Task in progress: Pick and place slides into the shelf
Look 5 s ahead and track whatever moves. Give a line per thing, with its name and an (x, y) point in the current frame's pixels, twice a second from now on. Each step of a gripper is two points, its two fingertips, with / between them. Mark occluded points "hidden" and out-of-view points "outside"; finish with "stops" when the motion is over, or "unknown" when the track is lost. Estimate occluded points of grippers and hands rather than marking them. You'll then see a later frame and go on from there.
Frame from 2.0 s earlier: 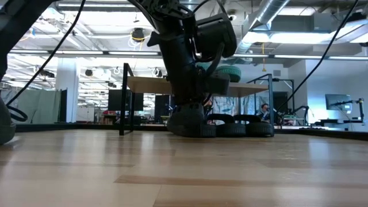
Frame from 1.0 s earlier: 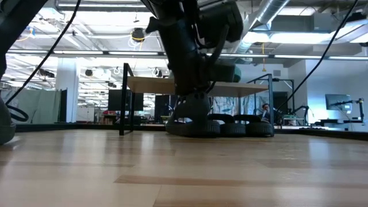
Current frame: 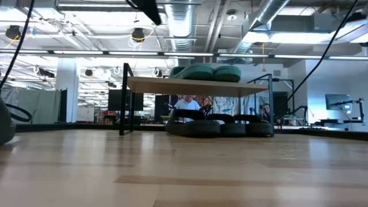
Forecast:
robot's left gripper: (159, 25)/(158, 24) (113, 17)/(105, 5) outside outside outside outside outside outside outside outside outside

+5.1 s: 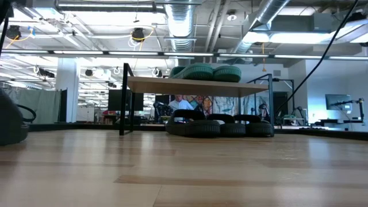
black slide sandal: (10, 118) (38, 81) (88, 51) (138, 58) (145, 79) (147, 92) (153, 101) (150, 112) (149, 118) (150, 122) (151, 124)
robot's left gripper: outside (44, 59)/(44, 59) (113, 50)/(113, 50) (155, 64)/(155, 64) (150, 86)/(150, 86) (154, 93)/(154, 93) (157, 94)/(157, 94) (150, 107)/(150, 107) (154, 107)/(154, 107) (155, 108)/(156, 112) (155, 106)/(157, 112)

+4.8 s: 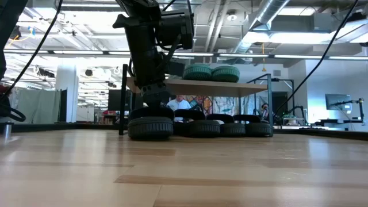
robot's left gripper: (154, 107)/(156, 113) (154, 107)/(156, 113) (160, 93)/(162, 98) (158, 84)/(157, 84) (164, 88)/(164, 88) (159, 107)/(159, 107) (148, 121)/(148, 121) (151, 127)/(151, 127) (157, 125)/(157, 125) stops
robot's right gripper: outside outside outside outside outside outside/(307, 4) stops

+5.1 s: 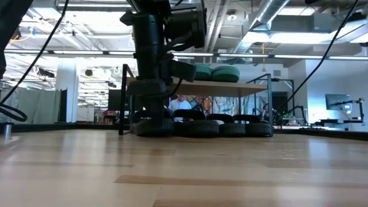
robot's left gripper: (159, 125)/(159, 125) (190, 104)/(190, 105) (212, 118)/(214, 120) (214, 115)/(215, 116) (213, 117)/(213, 117) (208, 122)/(208, 122) (205, 122)/(205, 122) (198, 125)/(198, 125) (194, 127)/(194, 127) (179, 133)/(179, 133) (164, 134)/(164, 134)

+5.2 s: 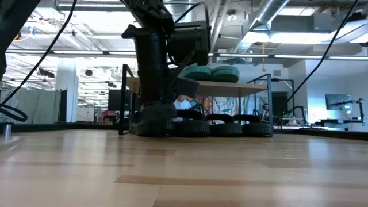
robot's left gripper: (161, 137)/(161, 137) (156, 135)/(156, 135) (170, 121)/(170, 121) outside outside outside outside outside (115, 2)/(115, 2) (103, 21)/(103, 21) (95, 30)/(95, 30)
robot's right gripper: outside outside outside outside outside outside outside outside outside outside (318, 4)/(310, 14)

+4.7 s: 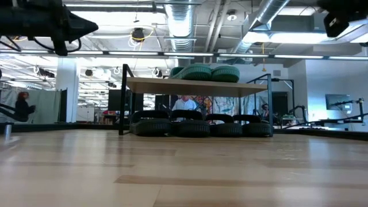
robot's left gripper: (99, 26)/(99, 26) (95, 31)/(95, 31) (95, 34)/(95, 34) (95, 37)/(95, 37) (97, 54)/(97, 54) (96, 60)/(96, 60) (96, 47)/(96, 47) (92, 53)/(92, 53) (93, 49)/(93, 49) (90, 49)/(90, 49) (85, 59)/(85, 59)
robot's right gripper: outside/(317, 0) (309, 7)/(302, 16) (304, 20)/(297, 29) (301, 21)/(294, 30) (298, 39)/(292, 48) (297, 42)/(291, 51) (297, 40)/(291, 50) (297, 45)/(291, 53) (296, 45)/(290, 54) (296, 47)/(290, 53) (299, 45)/(292, 52)

